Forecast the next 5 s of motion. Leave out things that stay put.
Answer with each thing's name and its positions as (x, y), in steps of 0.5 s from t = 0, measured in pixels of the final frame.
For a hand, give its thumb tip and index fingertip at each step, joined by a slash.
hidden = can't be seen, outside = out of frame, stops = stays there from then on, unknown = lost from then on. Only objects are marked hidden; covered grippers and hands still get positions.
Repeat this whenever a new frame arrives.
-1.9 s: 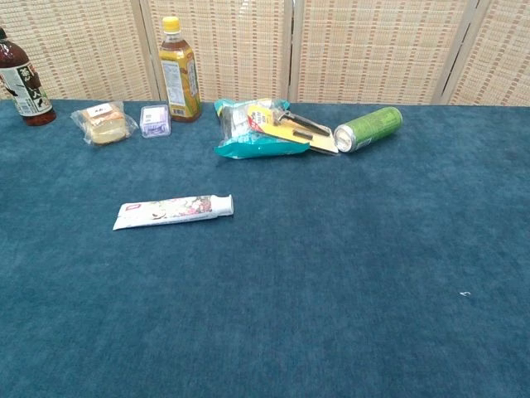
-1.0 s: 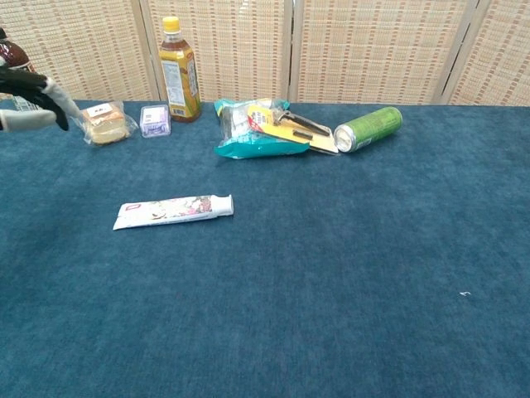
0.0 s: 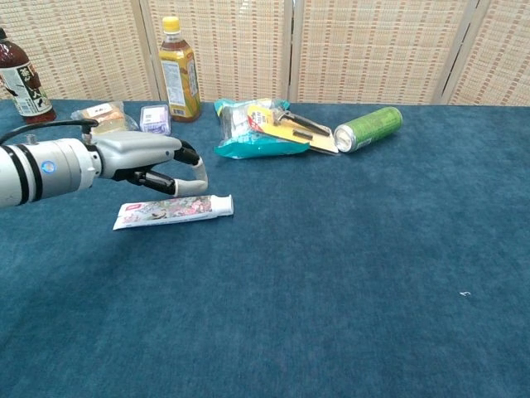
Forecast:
white floral toothpaste tube: (174, 211) (174, 212) (173, 222) (173, 222) (173, 223) (165, 213) (155, 195) (147, 170) (160, 157) (187, 154) (203, 155)
left robot hand: (205, 186)/(204, 184) (217, 201)/(214, 199) (192, 231)/(205, 211) (176, 232)/(204, 207) (180, 235)/(200, 216) (175, 223)/(189, 206) (166, 202)/(177, 186) (155, 176)/(167, 157) (168, 162)/(179, 138) (197, 158)/(208, 132) (214, 157)/(224, 131)
right robot hand: outside outside outside outside outside outside outside (490, 118)/(431, 61) (411, 136)/(350, 80) (328, 153)/(268, 100) (300, 164)/(241, 114)

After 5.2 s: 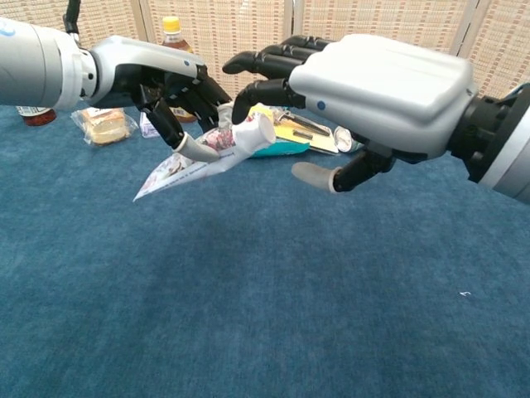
white floral toothpaste tube: (206, 154) (199, 156) (186, 153) (173, 146) (167, 137) (164, 130) (162, 127) (157, 126) (153, 129) (137, 170) (123, 184)
left robot hand: (218, 157)/(227, 130) (213, 159)/(223, 134) (208, 157)/(217, 133) (203, 151)/(211, 129) (201, 145)/(208, 124) (198, 140)/(206, 119) (195, 136)/(203, 115) (194, 132)/(201, 109) (188, 135)/(195, 113) (161, 176)/(168, 157) (130, 184)/(142, 168)
right robot hand: (294, 169)/(237, 121) (296, 176)/(240, 132) (299, 179)/(244, 136) (301, 181)/(248, 139) (304, 184)/(252, 143) (307, 186)/(255, 145) (310, 189)/(261, 150) (308, 188)/(260, 149) (313, 179)/(265, 138) (425, 113)/(377, 66) (496, 105)/(455, 56)

